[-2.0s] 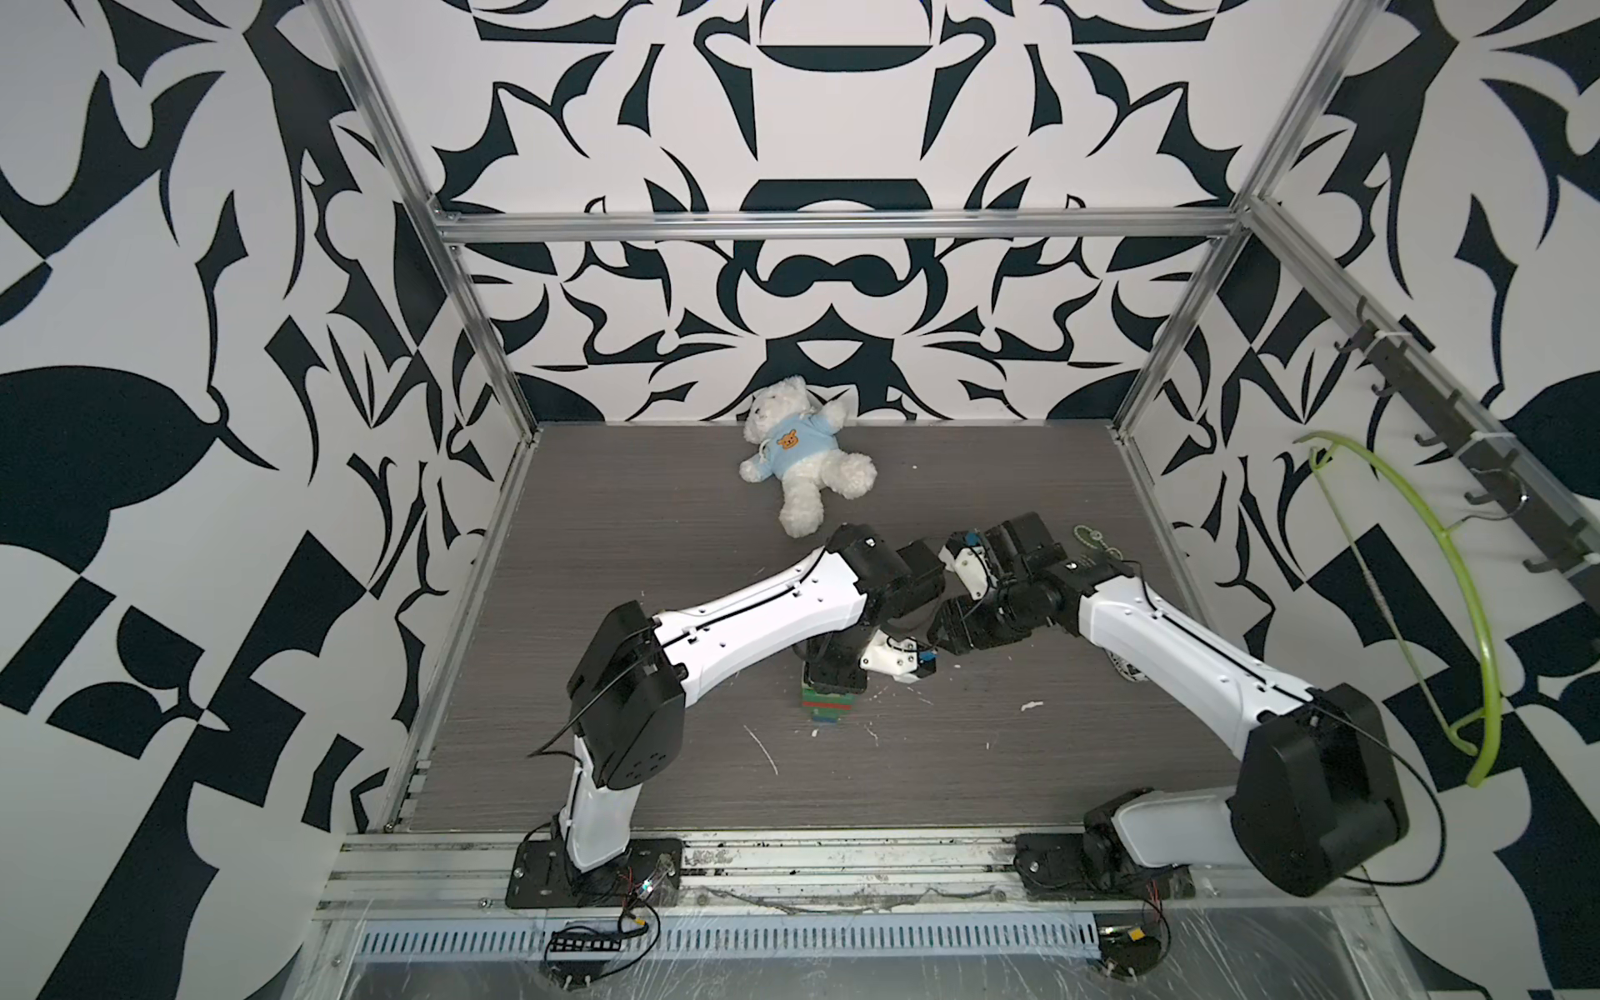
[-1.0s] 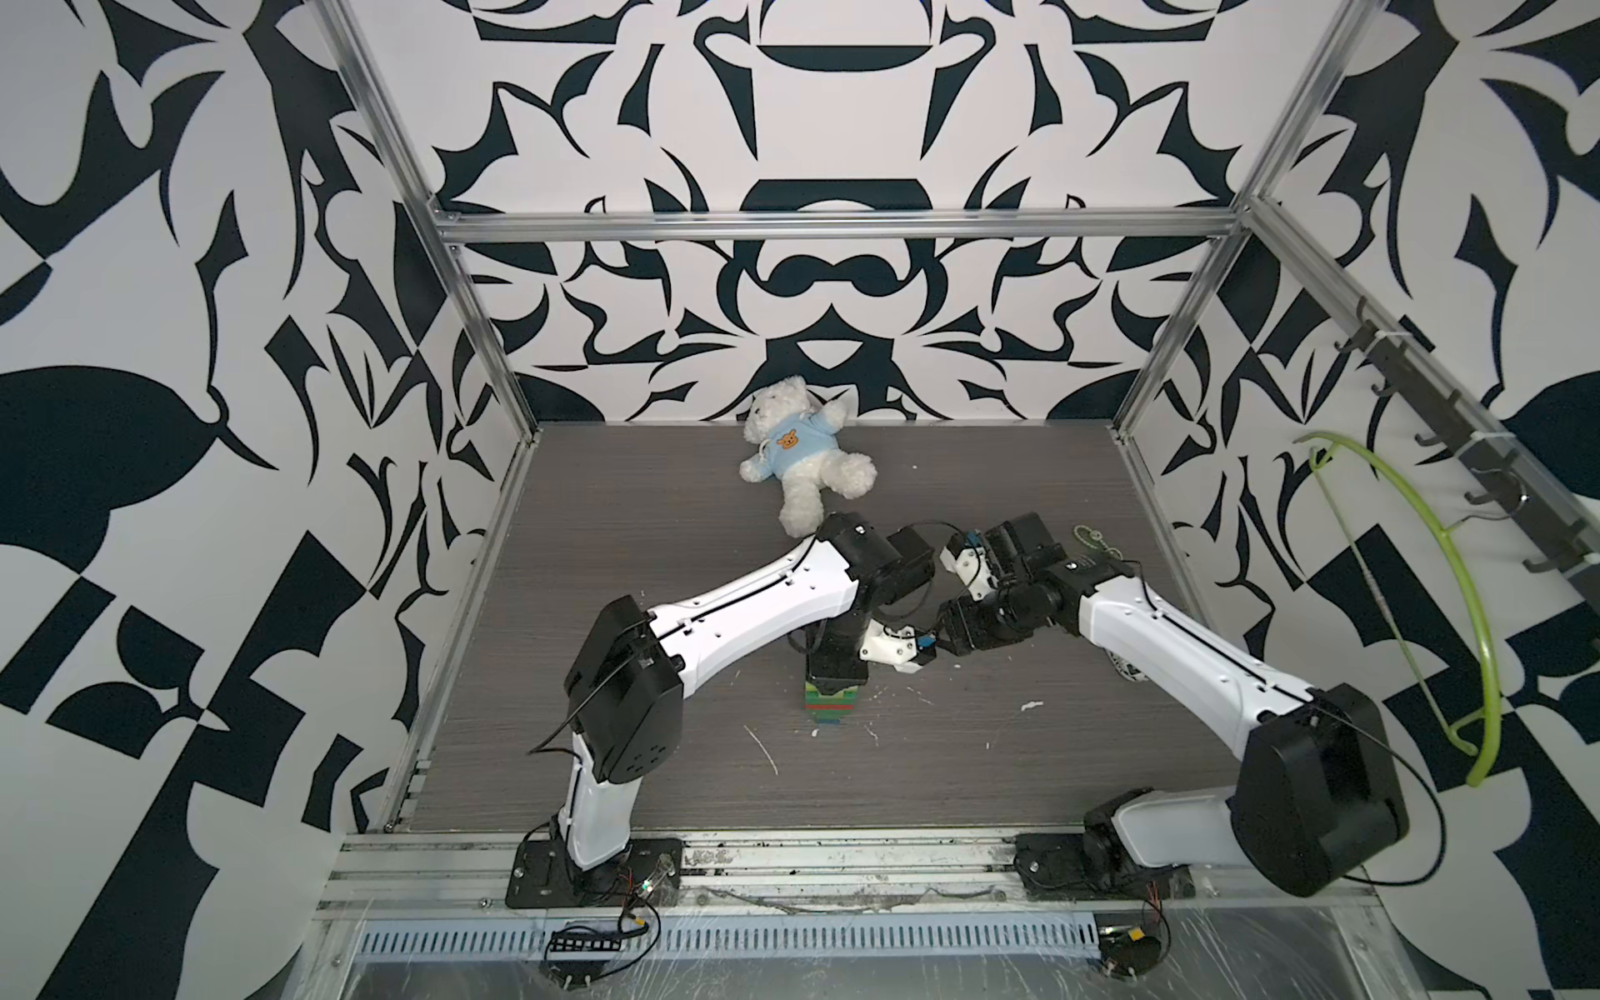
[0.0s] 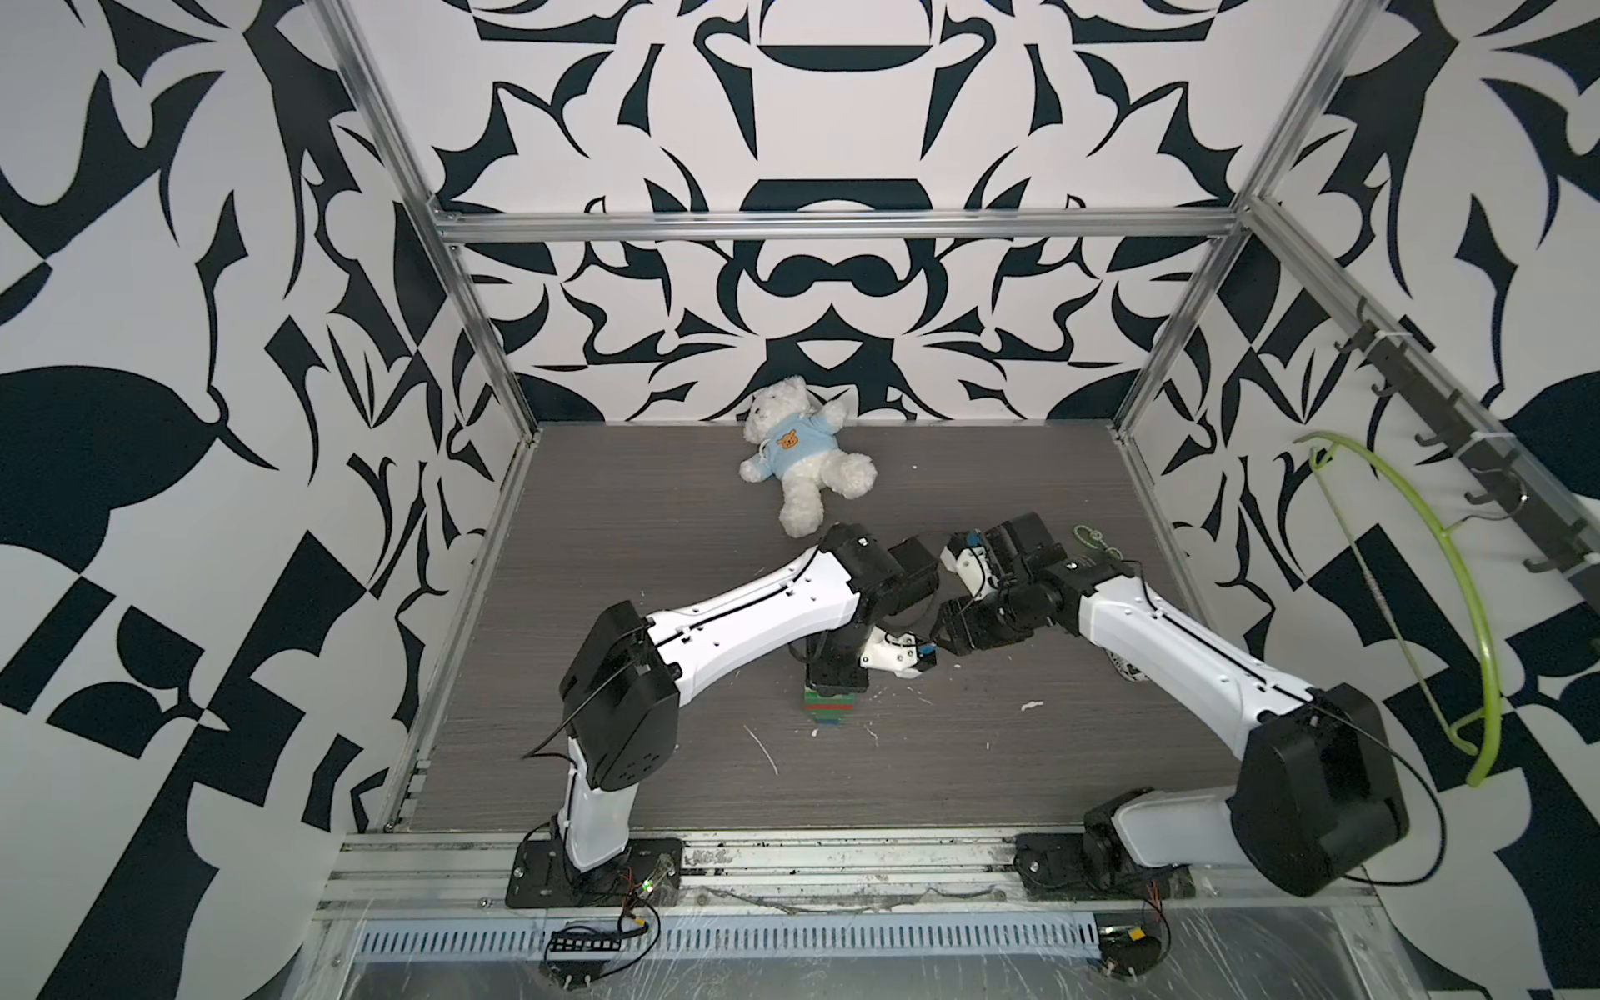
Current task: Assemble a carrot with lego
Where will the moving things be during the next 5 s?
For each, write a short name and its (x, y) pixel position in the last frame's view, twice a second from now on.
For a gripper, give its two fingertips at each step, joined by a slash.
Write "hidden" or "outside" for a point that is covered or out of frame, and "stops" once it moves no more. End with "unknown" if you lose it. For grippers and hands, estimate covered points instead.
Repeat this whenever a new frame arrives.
small lime green lego brick: hidden hidden hidden (845, 632) hidden hidden hidden hidden (841, 670) stops
robot's left gripper: (824, 670)/(824, 695) (829, 665)/(831, 711) (833, 606)/(851, 663) (763, 550)/(805, 585) (761, 559)/(805, 589) (750, 628)/(796, 628) (771, 674)/(810, 654) (782, 683)/(817, 662) stops
robot's right gripper: (928, 638)/(959, 632) (929, 638)/(959, 633) (904, 631)/(935, 623) (838, 639)/(865, 619) (834, 636)/(847, 623) (878, 613)/(889, 596) (859, 676)/(860, 655) (848, 683)/(848, 661) stops

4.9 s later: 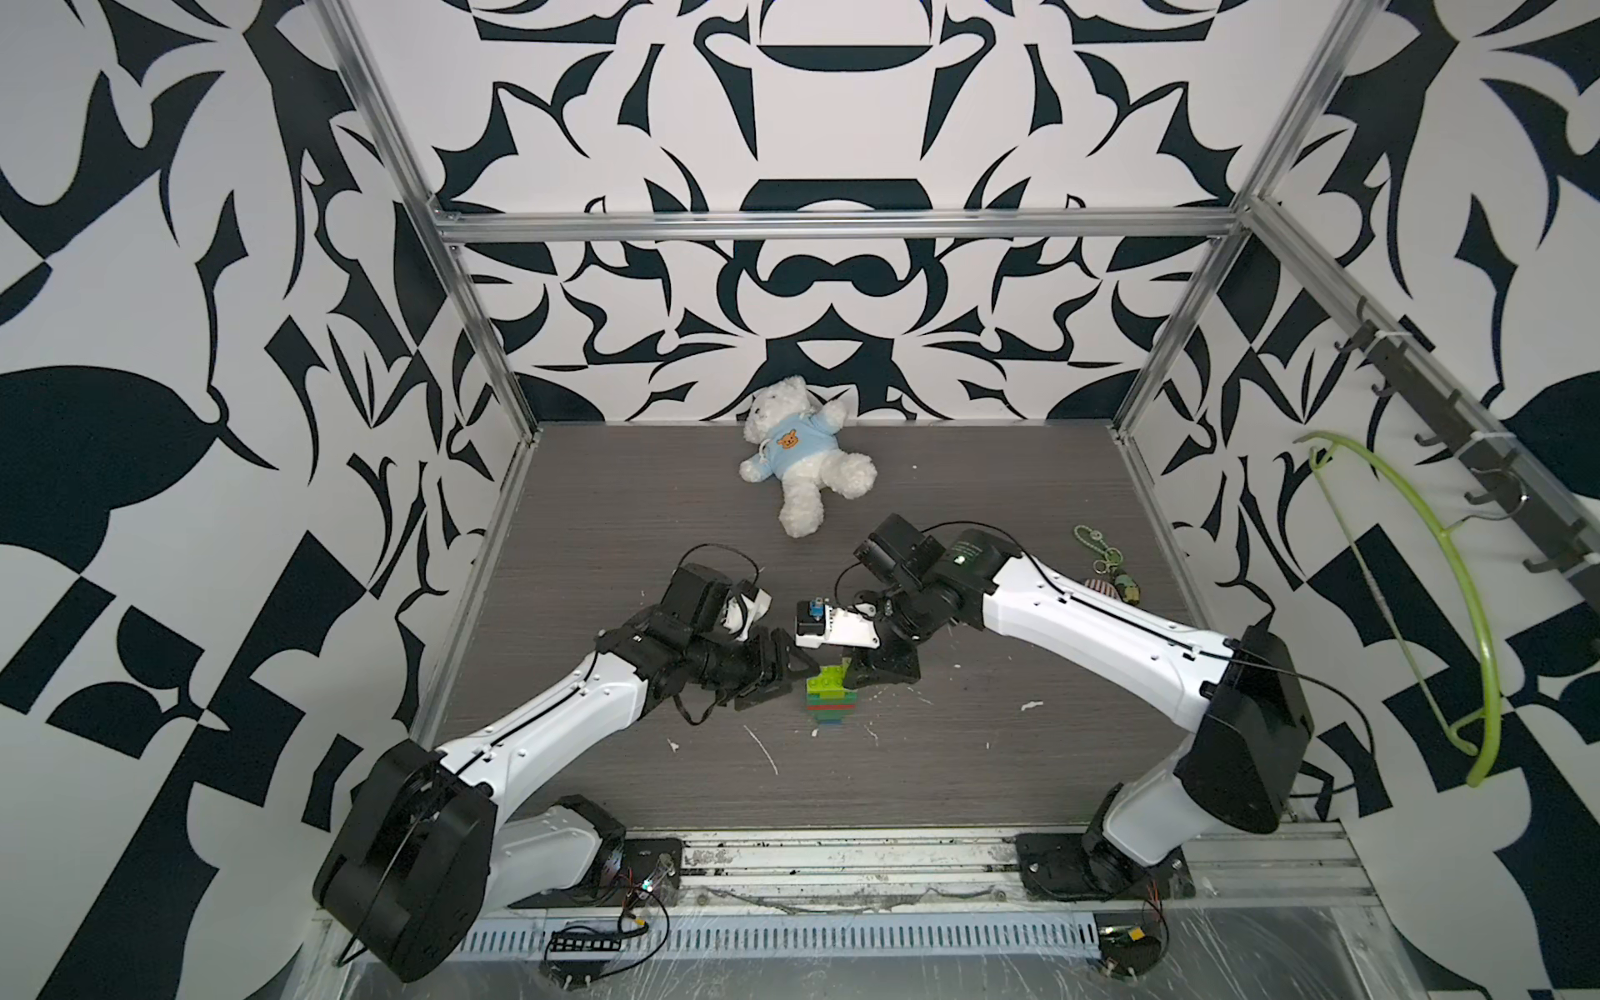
small lime green lego brick: hidden hidden hidden hidden hidden (663, 625) hidden hidden (667, 620) (724, 638) (814, 673)
robot's left gripper: (790, 688)/(818, 671) (789, 689)/(818, 673) (789, 690)/(817, 674) (788, 690)/(817, 673) (784, 673)/(821, 652) (654, 601)/(705, 595) (637, 617)/(674, 650) (650, 605)/(670, 630) (659, 616)/(670, 630) (746, 614)/(754, 638) (804, 664)/(811, 689)
robot's right gripper: (843, 685)/(842, 663) (844, 687)/(843, 665) (847, 687)/(846, 665) (847, 687)/(845, 665) (839, 684)/(839, 636) (851, 634)/(866, 591) (853, 636)/(870, 599) (857, 636)/(873, 602) (861, 636)/(878, 604) (882, 635)/(905, 626) (857, 655)/(876, 658)

